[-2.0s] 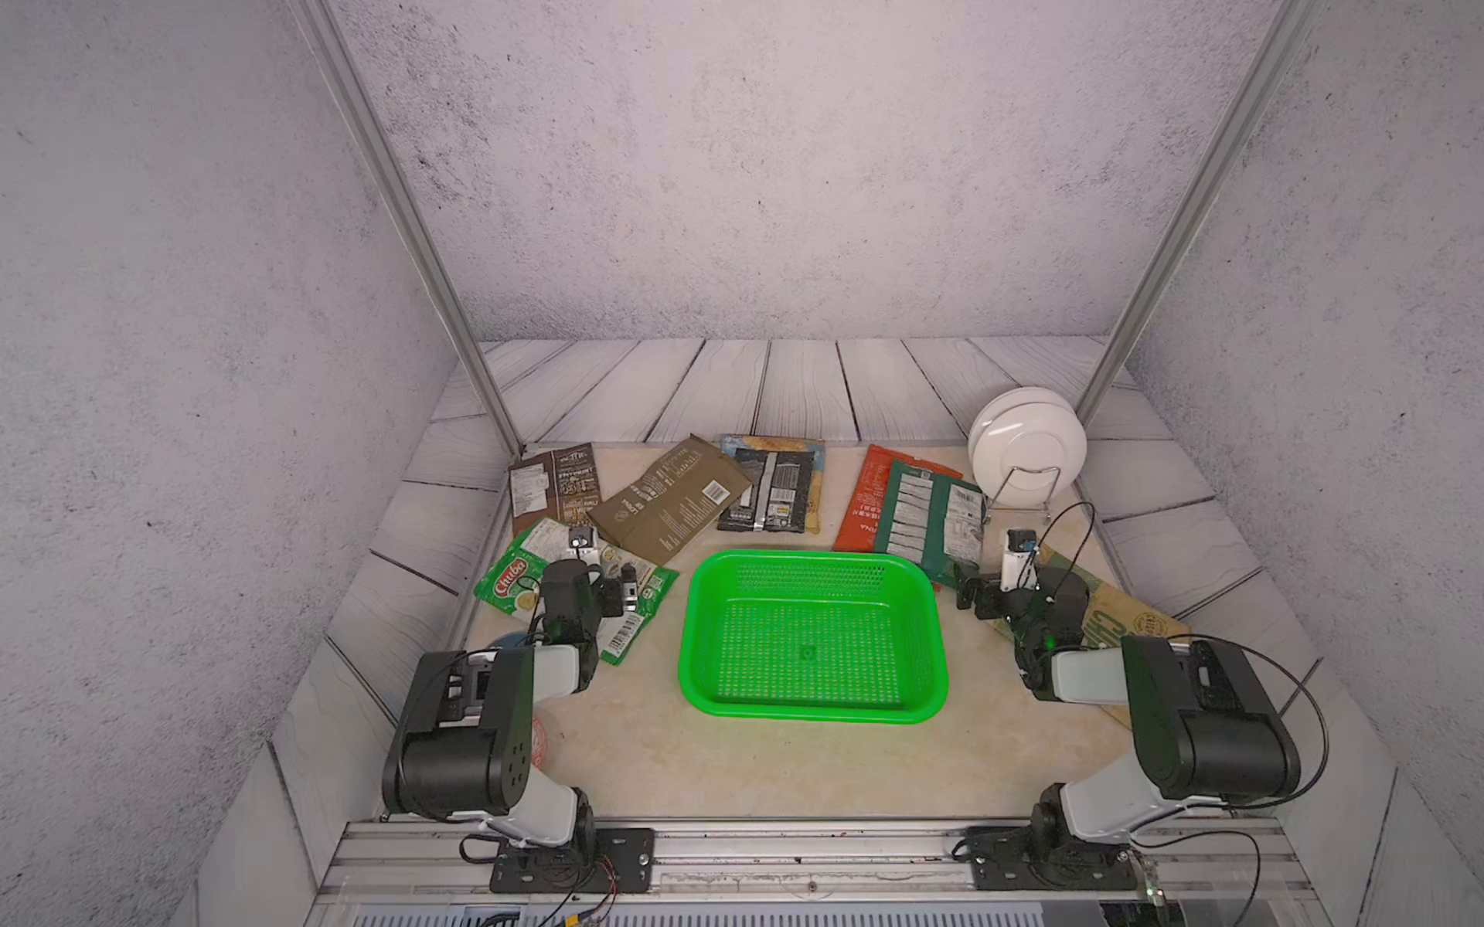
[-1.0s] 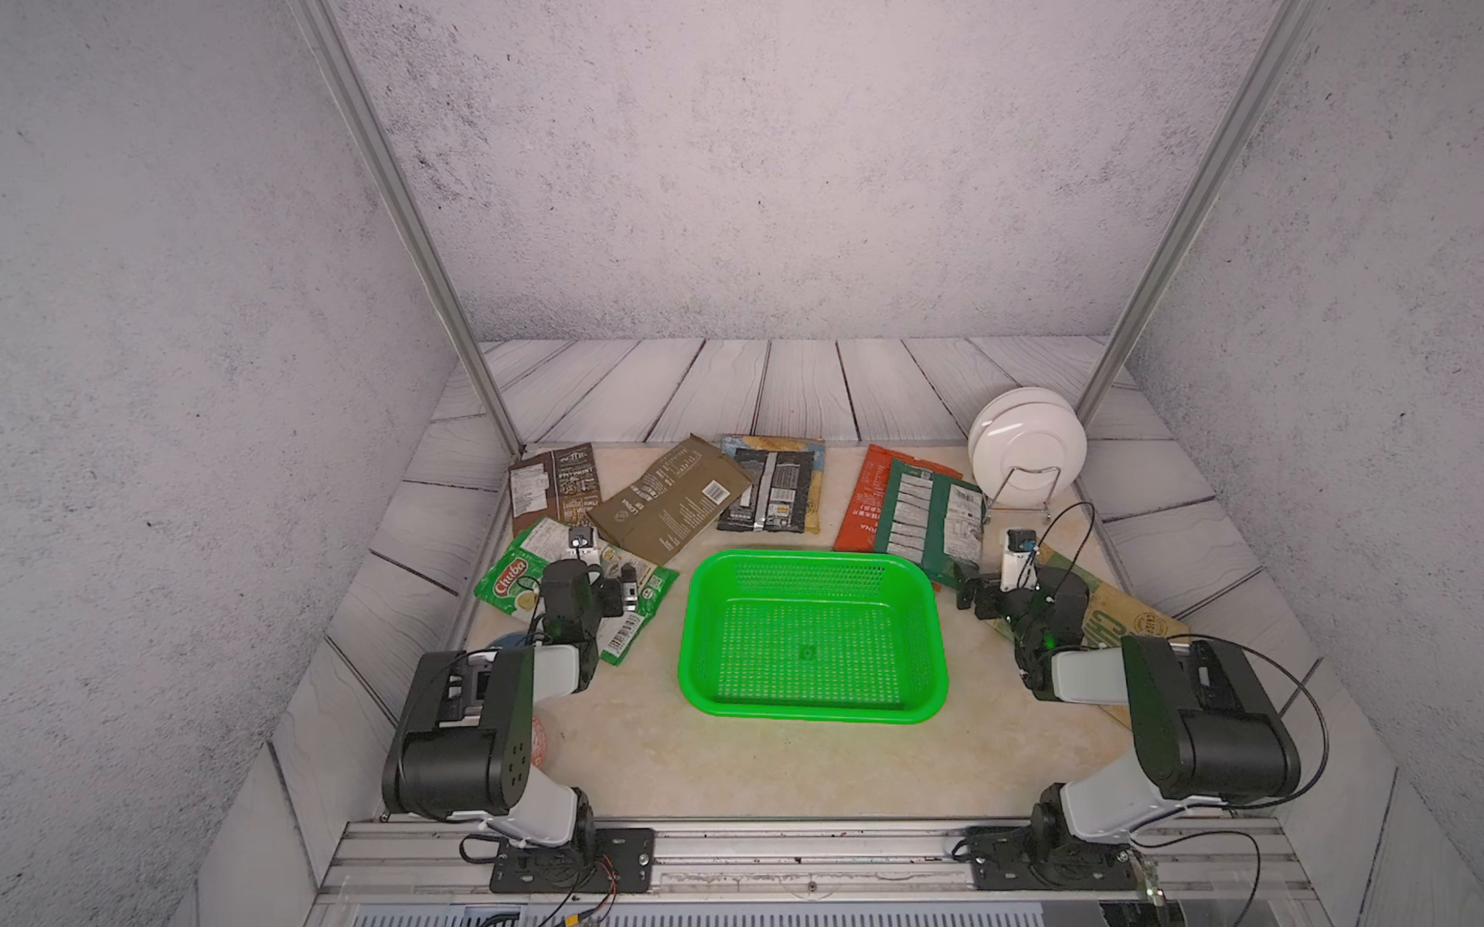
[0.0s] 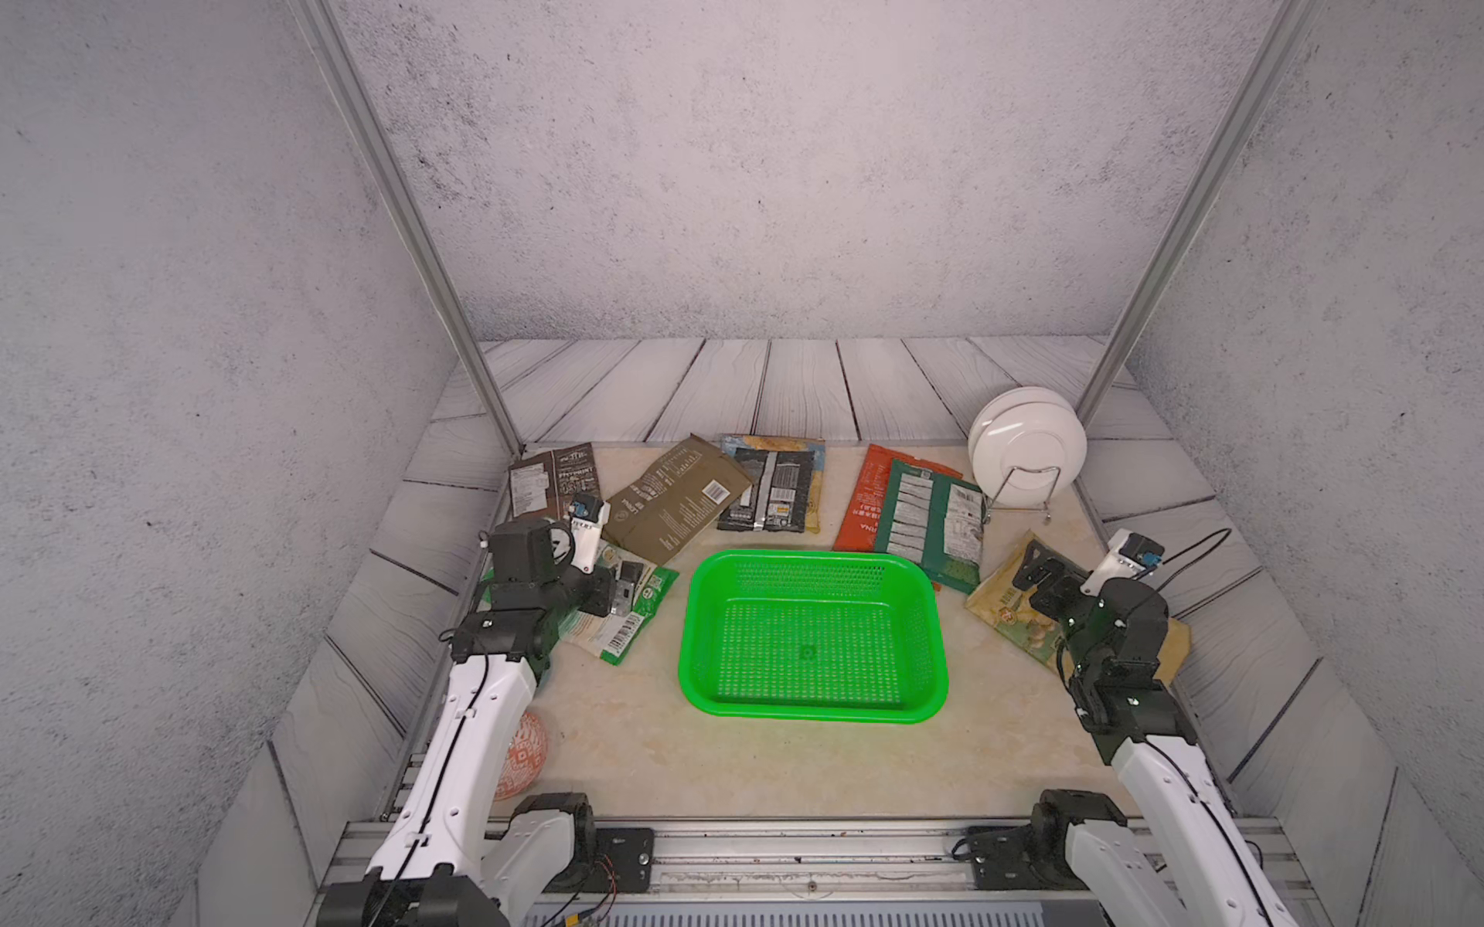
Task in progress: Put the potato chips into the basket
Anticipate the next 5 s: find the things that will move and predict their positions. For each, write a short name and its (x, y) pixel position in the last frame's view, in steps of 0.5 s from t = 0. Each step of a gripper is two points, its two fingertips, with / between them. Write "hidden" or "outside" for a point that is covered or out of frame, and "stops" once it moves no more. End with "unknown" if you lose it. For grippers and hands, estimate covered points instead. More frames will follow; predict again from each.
yellow chips bag: (1081, 626) (1081, 626) (1081, 626) (1081, 626) (1081, 626) (1081, 626) (1081, 626) (1078, 628) (1071, 633) (1050, 608) (967, 580)
robot's left gripper: (580, 551)/(639, 567) (598, 606)/(653, 619) (606, 614)/(660, 631) stops
robot's right gripper: (1034, 544)/(1090, 576) (1017, 583)/(1059, 618) (996, 611)/(1040, 634) (990, 597)/(1031, 615) (978, 586)/(1019, 600) (985, 598)/(1016, 607) (980, 598)/(1013, 607) (990, 603)/(998, 605) (998, 609)/(1005, 611) (1016, 581)/(1022, 583) (939, 557)/(945, 556)

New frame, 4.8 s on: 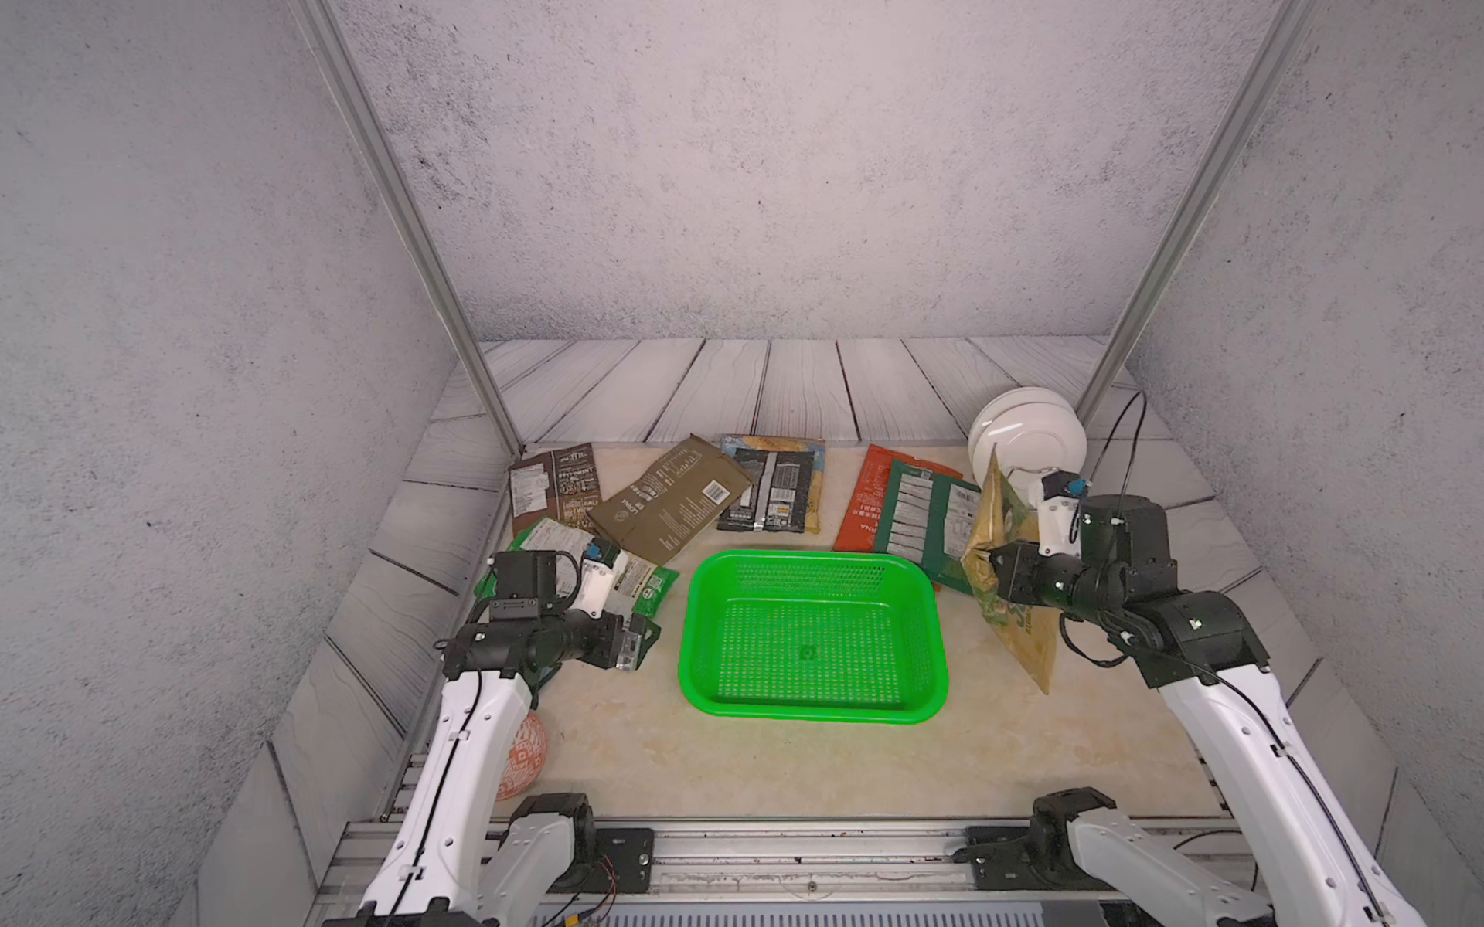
yellow chips bag: (1013, 575) (913, 586) (840, 595) (829, 607) (837, 626) (837, 632) (828, 635) (820, 638) stops
robot's right gripper: (988, 556)/(995, 557) (876, 569)/(882, 566) (793, 601)/(798, 597) (799, 615)/(804, 611) (799, 624)/(805, 621) (800, 635)/(805, 633) (782, 639)/(789, 636) (757, 626)/(775, 619) (855, 582)/(878, 579) (968, 579)/(989, 591) (964, 583)/(984, 599)

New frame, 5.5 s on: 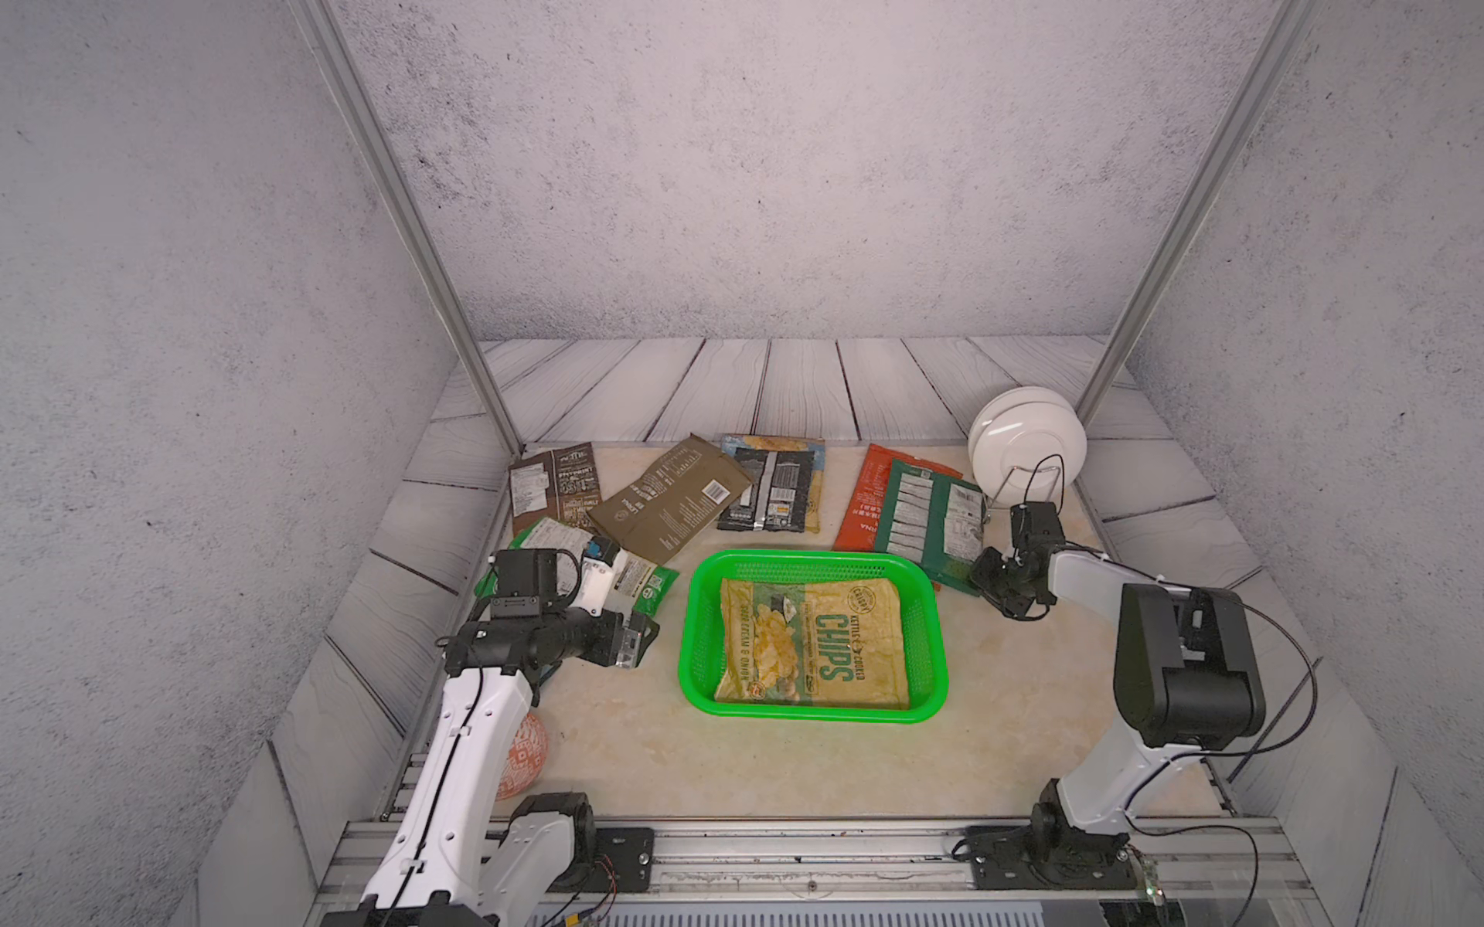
robot's right gripper: (966, 581)/(987, 597) (963, 578)/(974, 587) (964, 575)/(965, 576) (962, 528)/(963, 529) (982, 477)/(983, 478) (966, 564)/(999, 583) (955, 589)/(988, 608) (948, 594)/(967, 606) (955, 590)/(958, 592) (971, 534)/(975, 536) (991, 497)/(994, 499)

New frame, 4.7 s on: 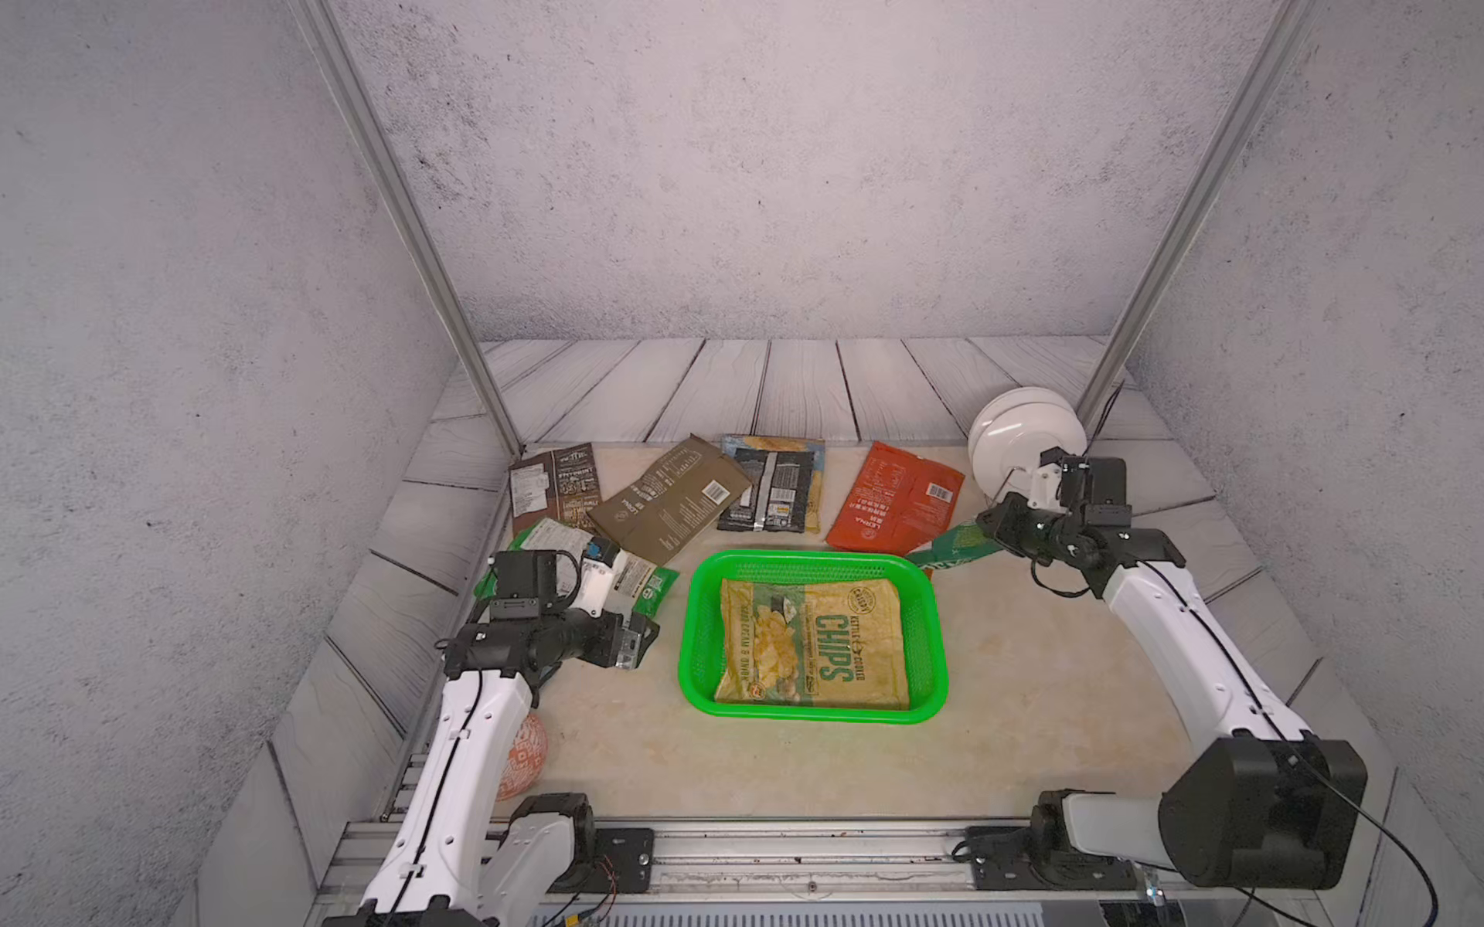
dark green chips bag: (958, 540) (955, 531) (860, 586) (830, 590) (800, 593) (781, 594) (779, 591) (784, 603) (790, 616) stops
robot's left gripper: (602, 614)/(656, 630) (597, 612)/(653, 630) (645, 566)/(693, 609) (704, 569)/(737, 632) (744, 575)/(768, 646) (759, 574)/(780, 633) (766, 584)/(768, 588) (761, 592)/(762, 594) (738, 579)/(739, 581) stops
robot's right gripper: (978, 518)/(981, 520) (988, 500)/(990, 501) (897, 553)/(899, 554) (841, 552)/(843, 554) (813, 555)/(815, 557) (798, 556)/(800, 558) (797, 557)/(800, 560) (805, 557)/(823, 565) (879, 587)/(918, 578) (857, 645)/(892, 626) (845, 659)/(867, 644)

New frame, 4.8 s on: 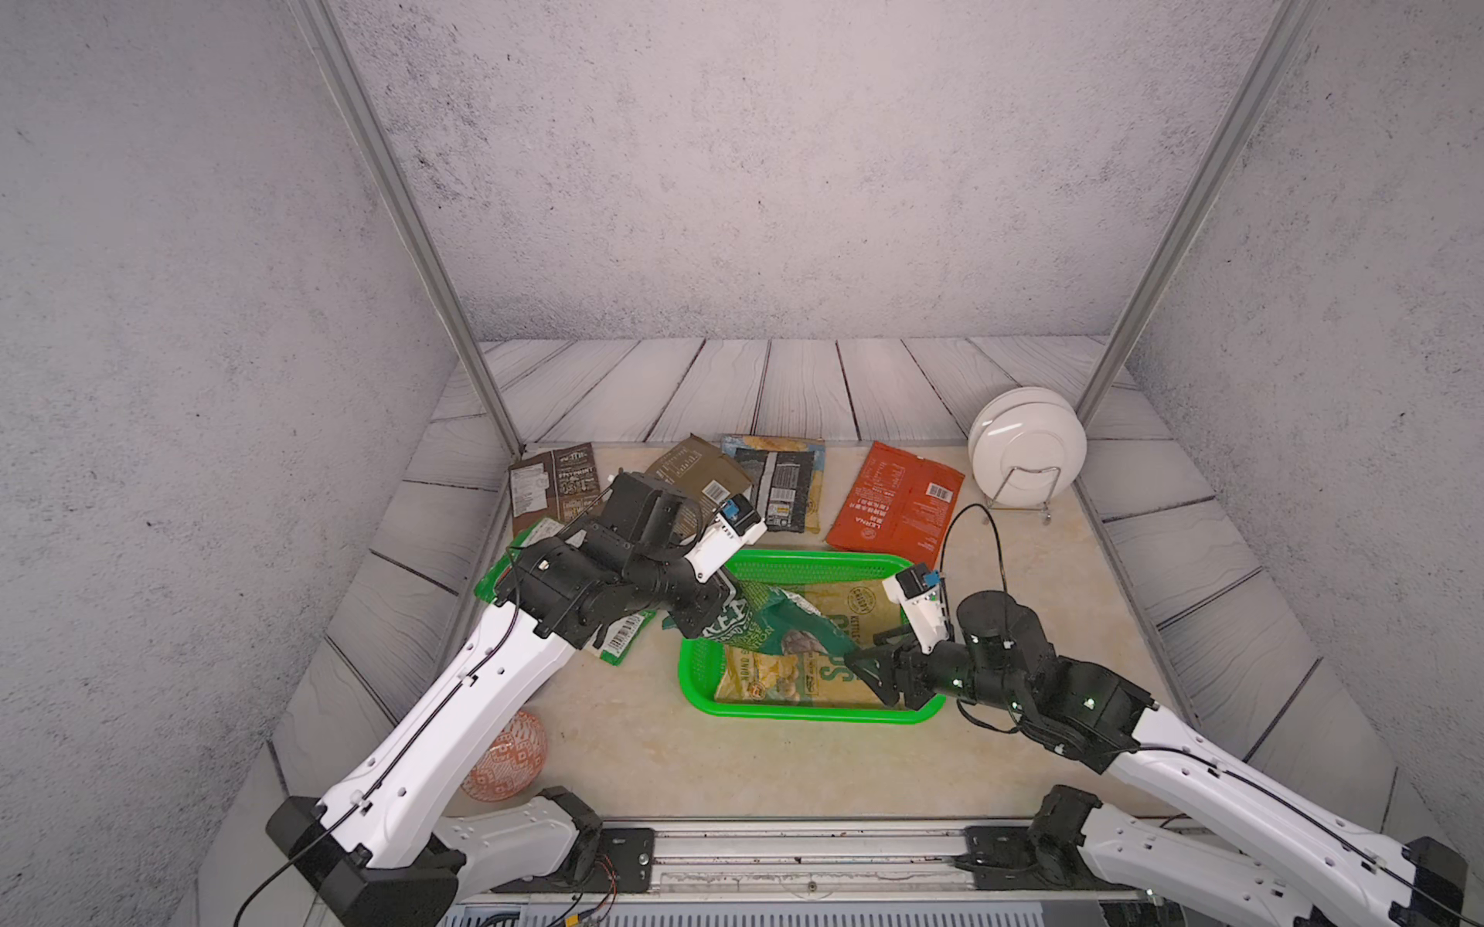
dark green chips bag: (786, 623) (784, 623) (856, 672) (831, 664) (821, 649) (821, 643) (823, 641) (825, 638) (821, 642) (824, 642) (812, 657)
robot's left gripper: (738, 587)/(739, 589) (741, 592)/(742, 594) (725, 583)/(752, 621) (747, 591)/(774, 648) (767, 606)/(782, 636) (753, 608)/(764, 629) (740, 604)/(754, 633) (731, 624)/(734, 631) (728, 615)/(746, 658) (741, 619)/(749, 638) (733, 623)/(734, 625)
robot's right gripper: (845, 660)/(874, 640) (863, 640)/(864, 639) (892, 647)/(893, 646) (874, 641)/(876, 640) (852, 625)/(854, 624) (856, 625)/(857, 624) stops

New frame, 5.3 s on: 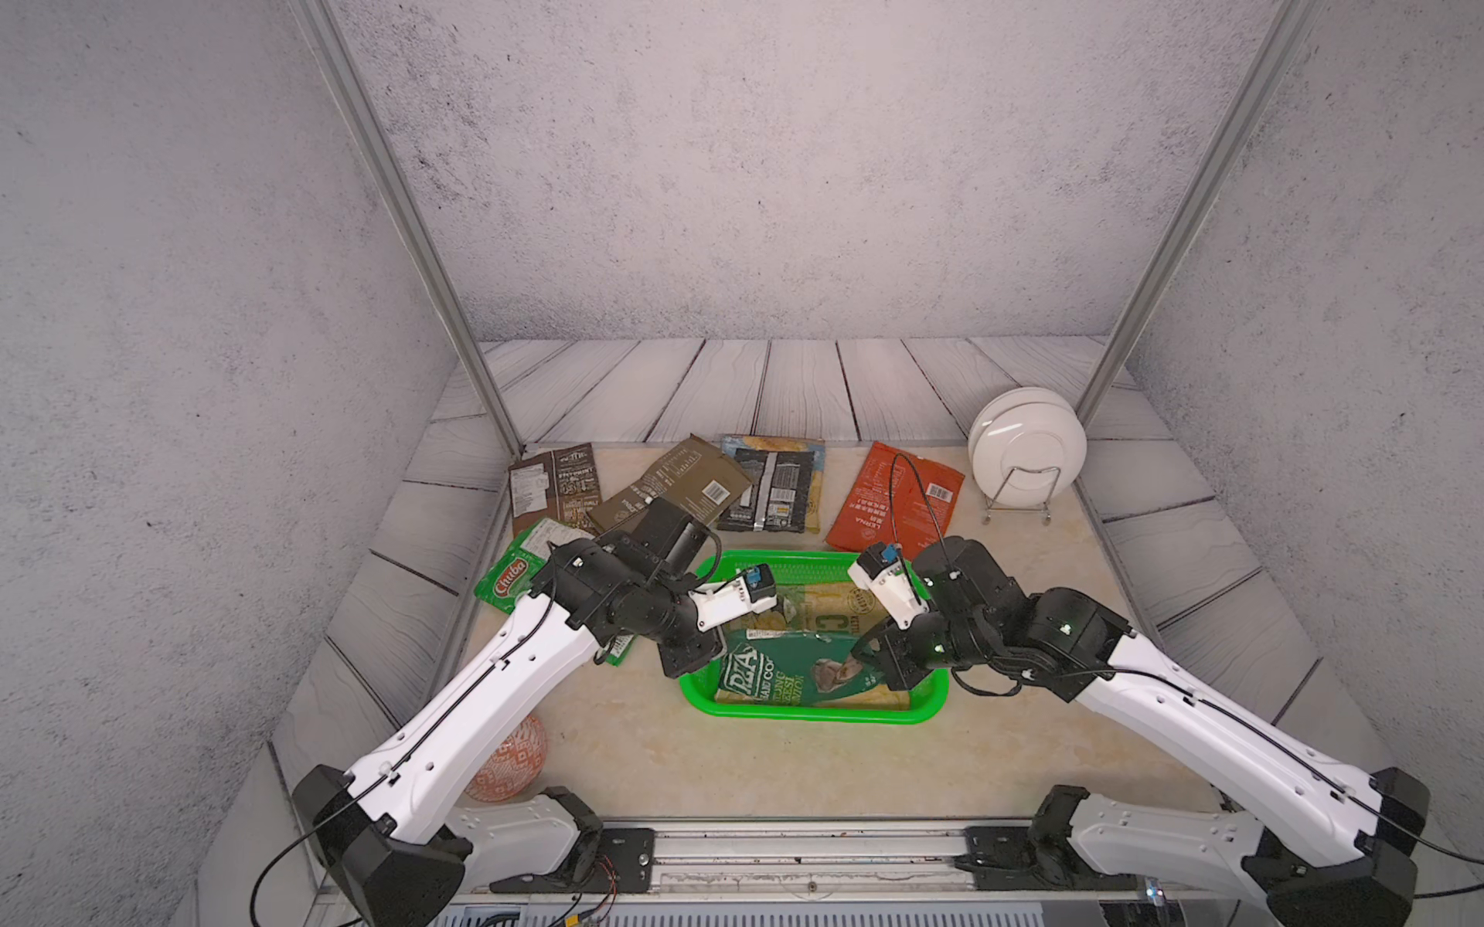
dark green chips bag: (802, 667) (798, 677) (802, 663) (805, 647) stops
robot's left gripper: (722, 643)/(722, 645) (723, 654)/(723, 656) (725, 630)/(731, 641) (696, 569)/(726, 609) (640, 570)/(689, 614) (625, 617)/(677, 655) stops
robot's right gripper: (855, 649)/(857, 648) (853, 663)/(854, 662) (850, 638)/(864, 632) (865, 593)/(906, 580) (838, 606)/(870, 598) (841, 600)/(874, 594) (816, 604)/(846, 600) (838, 611)/(873, 606) (845, 591)/(883, 584) (926, 544)/(962, 556) (930, 555)/(952, 574)

